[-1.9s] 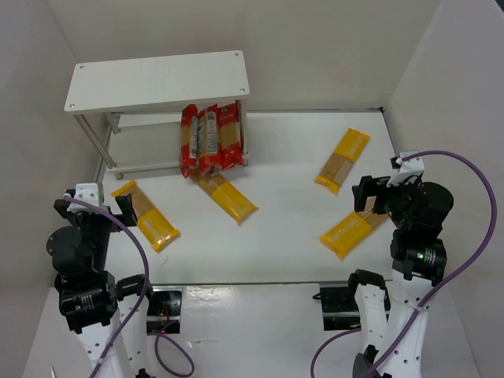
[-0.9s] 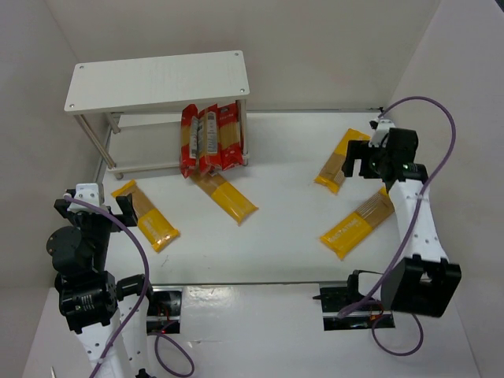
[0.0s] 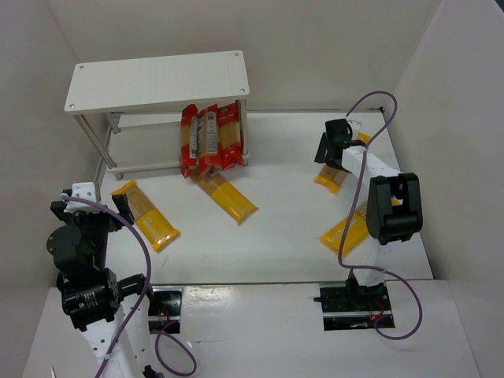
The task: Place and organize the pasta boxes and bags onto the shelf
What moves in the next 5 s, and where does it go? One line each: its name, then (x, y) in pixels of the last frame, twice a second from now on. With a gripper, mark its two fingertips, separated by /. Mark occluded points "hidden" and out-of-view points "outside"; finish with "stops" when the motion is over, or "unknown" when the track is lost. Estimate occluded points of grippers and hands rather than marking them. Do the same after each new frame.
yellow spaghetti bag: (343, 161) (343, 161) (343, 161) (343, 161) (343, 161) (342, 155) (322, 160) (315, 156) (282, 188) (249, 216) (215, 217)
robot's left gripper: (87, 197)/(124, 193) (87, 197)/(124, 193) (86, 197)/(123, 193) (86, 197)/(123, 193) (85, 197)/(123, 193) (85, 197)/(123, 193) (85, 197)/(123, 193) (82, 199)/(120, 194) (73, 203)/(112, 195) (64, 208)/(102, 196) (53, 215)/(90, 199)
robot's right gripper: (324, 161)/(348, 169) (334, 166)/(357, 175) (332, 160)/(353, 171) (331, 160)/(352, 171) (329, 159)/(350, 170) (330, 160)/(348, 168) (324, 160)/(330, 161) (314, 162)/(320, 161) (300, 184)/(305, 180) (257, 222)/(259, 216) (221, 222)/(222, 215)

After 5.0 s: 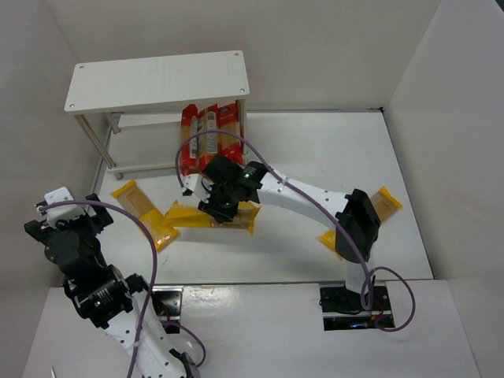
yellow spaghetti bag: (213, 217) (185, 198) (169, 174) (163, 167) (167, 165) (165, 153) (170, 145) (173, 142) (175, 146) stops
robot's left gripper: (52, 215)/(90, 199) (48, 219)/(85, 200) (46, 220)/(83, 201) (46, 220)/(83, 201) (46, 220)/(83, 201) (45, 221)/(82, 201) (44, 222)/(81, 201) (44, 222)/(80, 202) (45, 221)/(81, 201) stops
robot's right gripper: (218, 221)/(220, 214) (190, 205)/(194, 200) (166, 172)/(171, 169) (165, 179)/(171, 175) (169, 170)/(174, 166) (167, 162)/(173, 159) (173, 151)/(179, 148) (172, 146)/(179, 143) (170, 134)/(186, 129) (171, 143)/(191, 136) (156, 140)/(180, 132)

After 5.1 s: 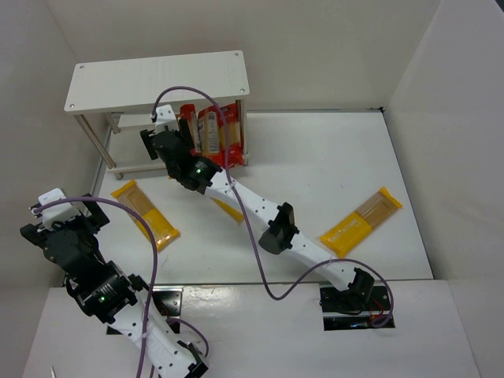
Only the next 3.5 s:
robot's left gripper: (48, 219)/(84, 200) (49, 218)/(85, 200) (50, 219)/(87, 200) (53, 215)/(90, 199) (61, 208)/(98, 197) (78, 201)/(114, 196) (82, 200)/(118, 197) (81, 201)/(117, 198)
robot's right gripper: (155, 140)/(179, 132) (155, 161)/(179, 150) (177, 188)/(200, 173) (246, 182)/(271, 169) (311, 182)/(338, 177) (349, 181)/(377, 183) (365, 180)/(395, 185) (365, 180)/(395, 184)

